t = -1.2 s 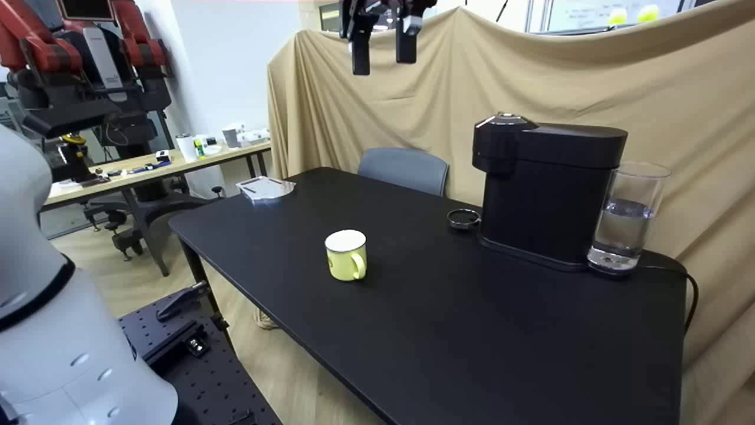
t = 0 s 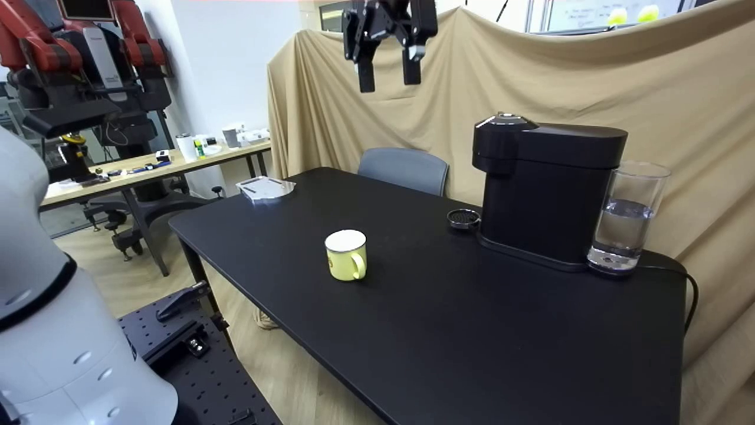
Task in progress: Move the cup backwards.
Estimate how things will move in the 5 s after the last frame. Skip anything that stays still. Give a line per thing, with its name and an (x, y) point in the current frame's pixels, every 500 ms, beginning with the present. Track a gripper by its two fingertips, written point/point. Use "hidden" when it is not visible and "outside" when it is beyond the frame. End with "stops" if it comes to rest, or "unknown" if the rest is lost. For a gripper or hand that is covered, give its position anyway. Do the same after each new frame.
yellow mug: (347, 255) (347, 255) (347, 255) (347, 255) (347, 255) (347, 255) (347, 255) (356, 249) (367, 241) (380, 234) (382, 232)
black two-finger gripper: (367, 91)/(413, 83) (322, 155)/(359, 158) (310, 187)/(343, 194) (315, 203)/(347, 211) (320, 216)/(345, 223) (325, 228)/(341, 233) (330, 239)/(337, 244) (339, 237)/(343, 241) (348, 229)/(353, 233) (359, 219)/(365, 222) (354, 215)/(369, 217)

